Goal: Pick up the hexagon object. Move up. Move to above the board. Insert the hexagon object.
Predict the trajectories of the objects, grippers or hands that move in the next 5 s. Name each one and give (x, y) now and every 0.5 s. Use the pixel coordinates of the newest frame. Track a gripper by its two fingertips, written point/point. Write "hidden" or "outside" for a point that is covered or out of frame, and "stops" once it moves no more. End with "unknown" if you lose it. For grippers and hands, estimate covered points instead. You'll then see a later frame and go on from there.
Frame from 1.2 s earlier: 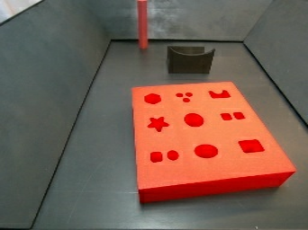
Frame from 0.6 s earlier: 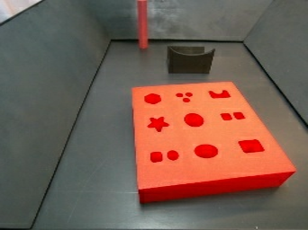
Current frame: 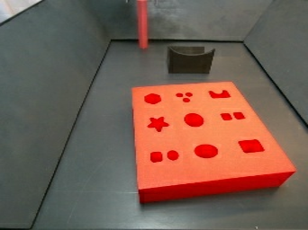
red hexagonal peg: (142, 24) (142, 24) (142, 24) (141, 24) (140, 24) (140, 22) (140, 16) (150, 10) (157, 7) (156, 7) (153, 9)
gripper: (156, 6)/(131, 4) (155, 13)/(131, 10) (155, 15)/(130, 13) (148, 15)/(137, 14) (147, 15)/(136, 14) (148, 14)/(137, 13) outside outside outside outside outside

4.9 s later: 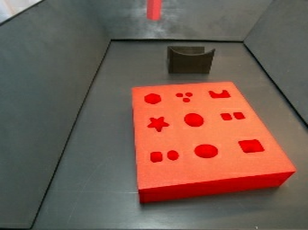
red hexagonal peg: (154, 8) (149, 10) (141, 12) (134, 19) (135, 34) (147, 49) (156, 61) (154, 61) (155, 61) (154, 66) (150, 74)
gripper: outside outside outside outside (148, 15)/(126, 13) (164, 41)/(142, 42) (169, 48)/(147, 50) (162, 48)/(141, 50) (167, 48)/(145, 50) (163, 47)/(142, 50) (158, 61)/(138, 64)

